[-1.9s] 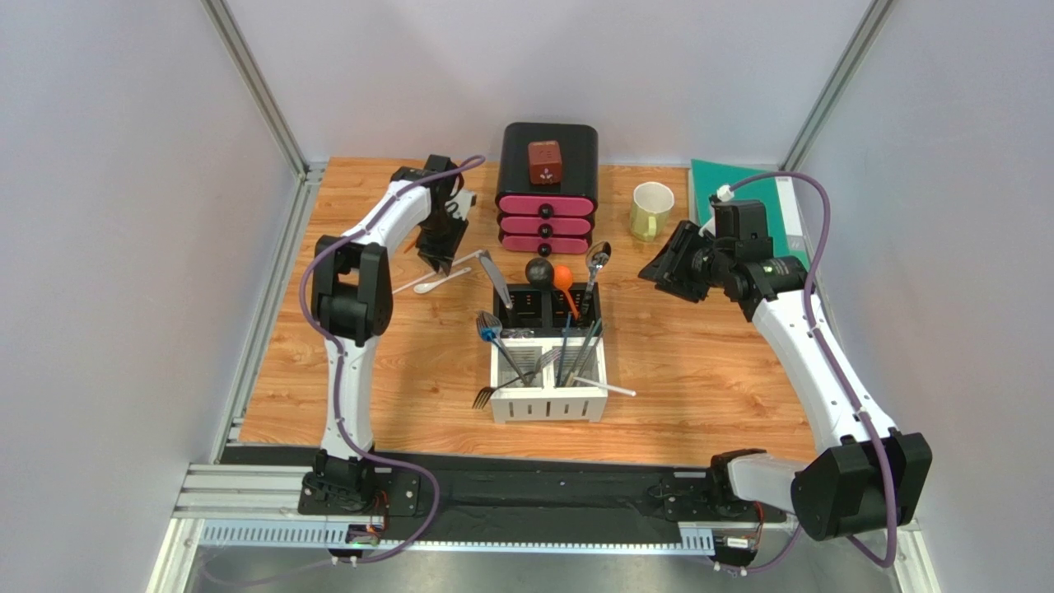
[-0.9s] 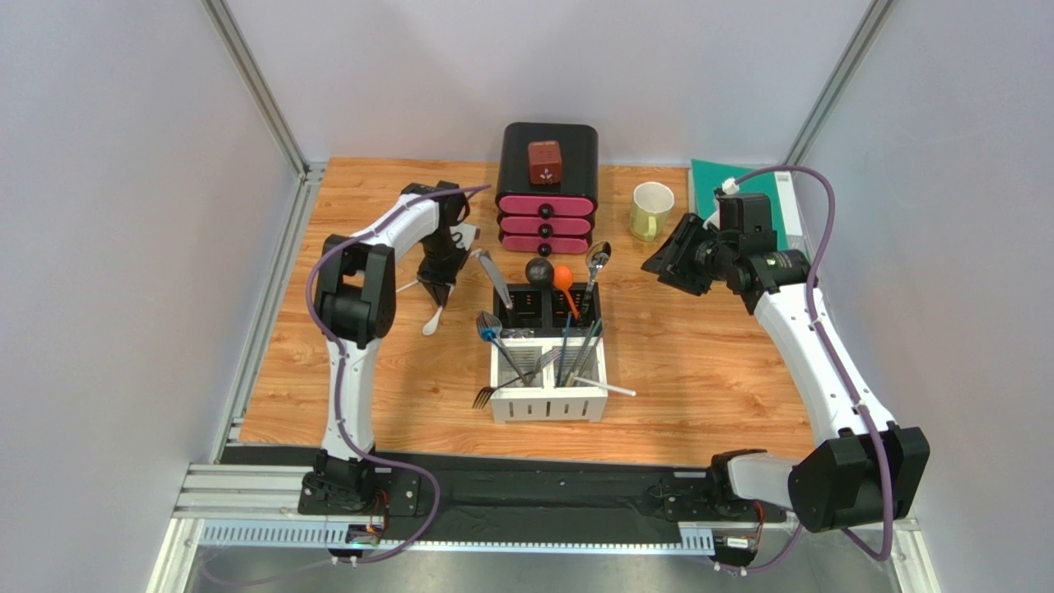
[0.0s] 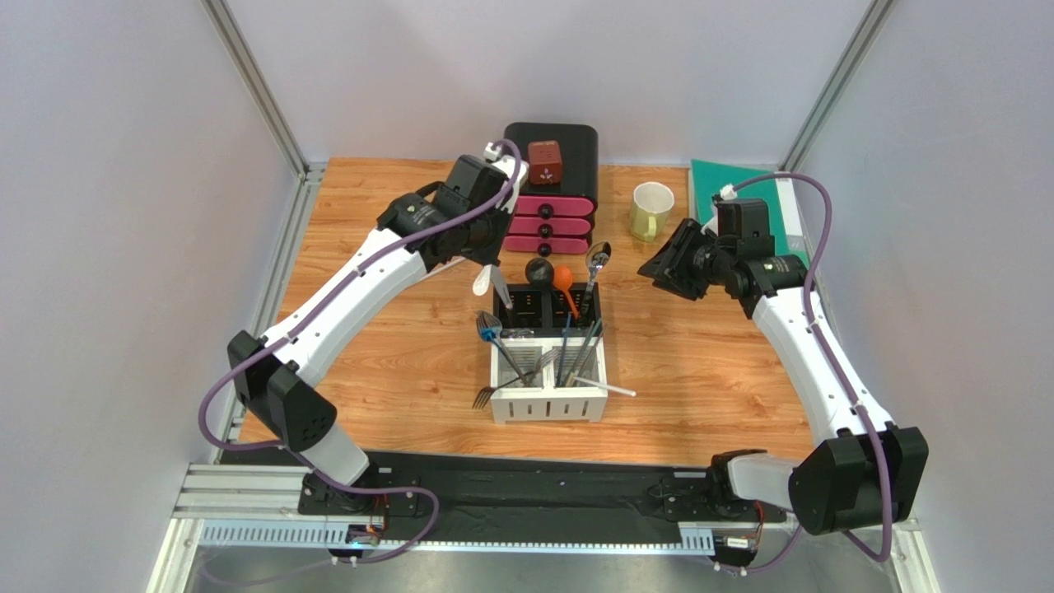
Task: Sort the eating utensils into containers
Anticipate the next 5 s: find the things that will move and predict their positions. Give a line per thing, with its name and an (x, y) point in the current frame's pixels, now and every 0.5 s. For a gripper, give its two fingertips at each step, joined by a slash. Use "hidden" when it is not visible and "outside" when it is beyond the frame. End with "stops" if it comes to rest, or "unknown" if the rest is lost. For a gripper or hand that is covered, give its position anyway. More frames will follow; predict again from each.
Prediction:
white spoon: (486, 272) (561, 288) (573, 309) stops
orange spoon: hidden (433, 224) (433, 224) (433, 224) (433, 224) (433, 224) (433, 224) (433, 224) (432, 234) (421, 218) (498, 244)
robot's left gripper: (494, 250)/(494, 250) (556, 257)/(556, 257) (576, 287)/(576, 287) (558, 302)/(566, 303) (444, 206)/(460, 205) (430, 215)/(445, 216) (409, 213)/(425, 215) (419, 228)/(432, 229) (428, 236)/(428, 236) (424, 257)/(424, 257) (488, 231)/(488, 231)
robot's right gripper: (641, 270)/(655, 280) (645, 282)/(658, 292) (644, 296)/(658, 306) (643, 305)/(657, 316) (642, 319)/(660, 332) (642, 350)/(661, 365) (642, 351)/(660, 366) (643, 339)/(661, 353) stops

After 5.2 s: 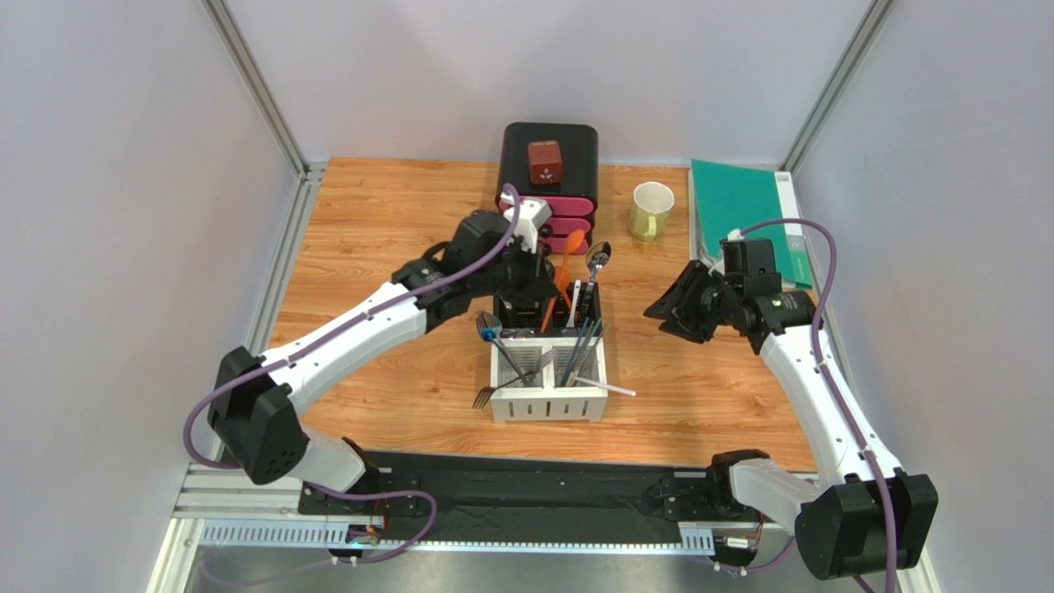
orange spoon: (562, 277) (574, 268) (579, 278) (584, 288) (589, 295) stops
robot's left gripper: (556, 289)/(556, 289) (572, 272)/(572, 272) (577, 300)/(577, 300) (570, 306)/(570, 306) (562, 308)/(572, 312) (492, 275)/(507, 277) (424, 243)/(438, 242) (426, 289)/(434, 281) (429, 287)/(430, 277) (426, 281)/(425, 270) (416, 288)/(416, 277)

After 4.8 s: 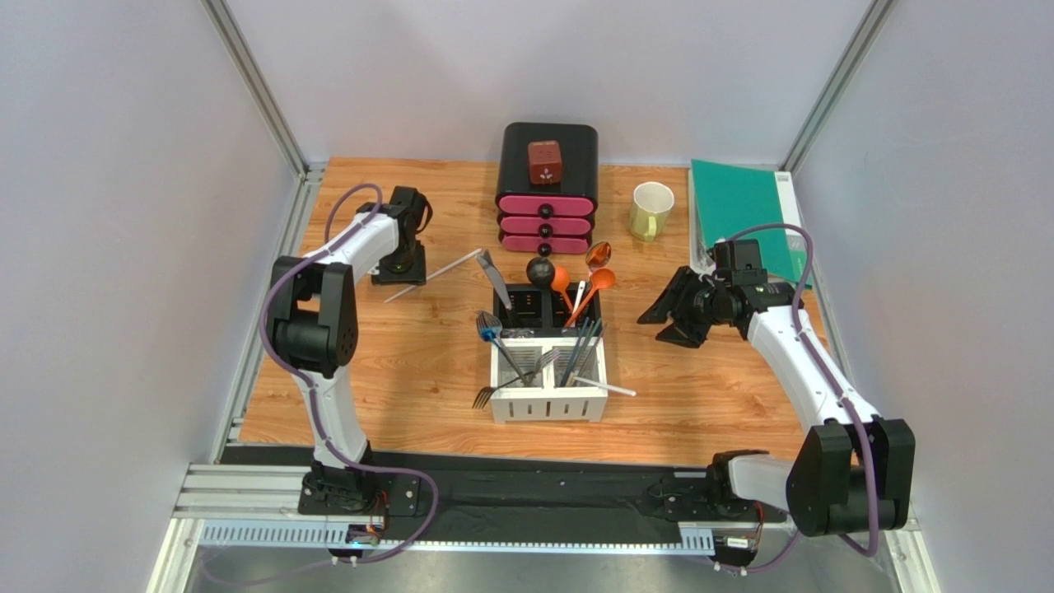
white chopstick: (433, 275) (433, 275) (433, 275) (433, 275) (433, 275) (433, 275) (433, 275) (433, 277) (433, 283) (417, 299) (394, 319)
robot's left gripper: (418, 284)/(417, 273) (417, 288)/(416, 278) (417, 285)/(417, 276) (413, 285)/(414, 282) (412, 292)/(413, 287) (414, 278)/(415, 267) (418, 283)/(420, 274) (421, 283)/(424, 275) (425, 280)/(425, 280) (405, 296)/(405, 296) (379, 301)/(379, 301)
robot's right gripper: (640, 320)/(657, 335) (643, 319)/(660, 334) (645, 320)/(660, 335) (648, 314)/(663, 330) (655, 310)/(669, 326) (656, 315)/(669, 331) stops

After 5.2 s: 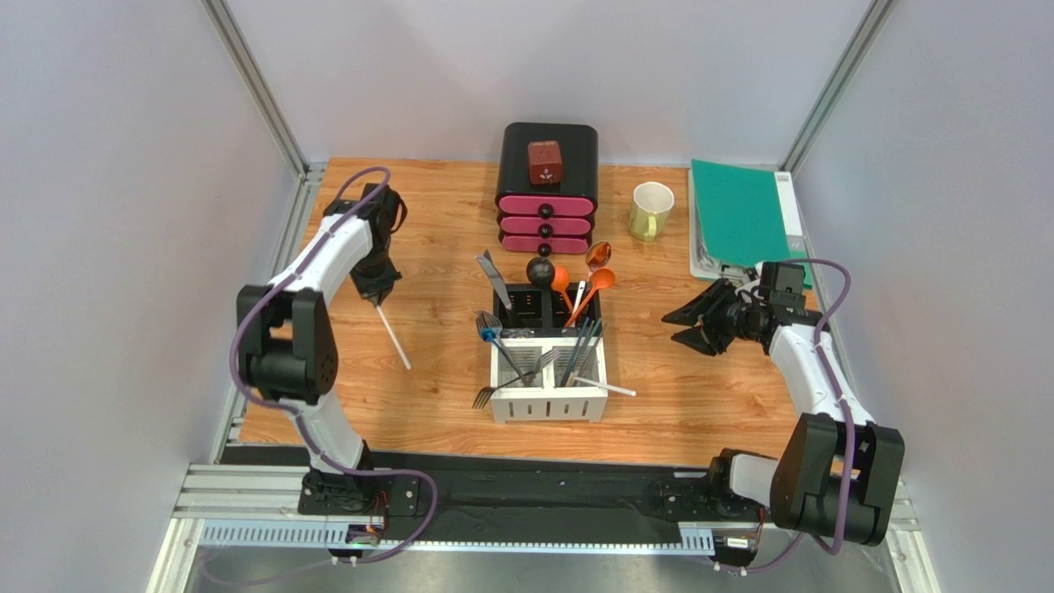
white chopstick: (387, 324) (420, 289) (540, 283) (583, 299) (593, 321) (585, 337) stops
robot's left gripper: (376, 303)/(376, 303) (400, 252)/(400, 252) (550, 277)/(550, 277) (591, 286)/(591, 286) (604, 302)/(604, 302) (584, 335)/(584, 335) (579, 338)/(581, 339) (559, 331)/(567, 336) (436, 271)/(454, 267) (448, 351)/(461, 345) (477, 359)/(480, 357)
robot's right gripper: (664, 318)/(673, 334) (652, 322)/(659, 339) (650, 316)/(657, 332) (652, 321)/(660, 336) (652, 326)/(661, 341) (652, 333)/(662, 349) (652, 333)/(661, 349) (651, 332)/(660, 347) (655, 292)/(669, 311) (622, 329)/(632, 341) (596, 346)/(596, 346)

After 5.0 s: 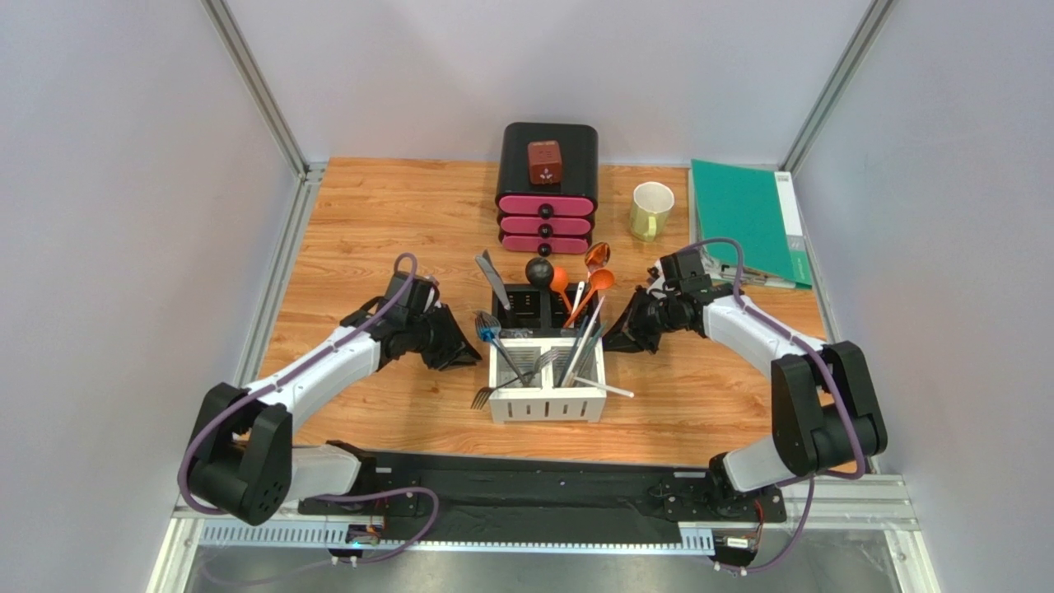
white spoon: (578, 303) (568, 301) (568, 296) (567, 292) (570, 283) stops
orange spoon: (590, 296) (580, 296) (579, 291) (577, 287) (580, 280) stops
white chopstick: (583, 339) (573, 339) (573, 336) (573, 332) (570, 321) stops
black and white utensil caddy: (548, 352) (537, 352) (538, 349) (538, 345) (535, 334) stops
robot's left gripper: (476, 360)/(479, 358) (484, 355)/(484, 355) (490, 330)/(490, 330) (491, 321)/(491, 321) (494, 301)/(494, 301) (489, 300)/(490, 299) (483, 314)/(485, 313) (474, 328)/(478, 326) (423, 326)/(429, 321) (403, 260)/(409, 255) (393, 263)/(401, 259)
robot's right gripper: (597, 346)/(597, 346) (587, 347)/(587, 347) (577, 337)/(577, 337) (578, 333)/(578, 333) (576, 326)/(576, 326) (578, 314)/(585, 320) (587, 313)/(596, 319) (592, 329)/(601, 335) (620, 314)/(629, 320) (670, 262)/(678, 269) (693, 220)/(704, 227)

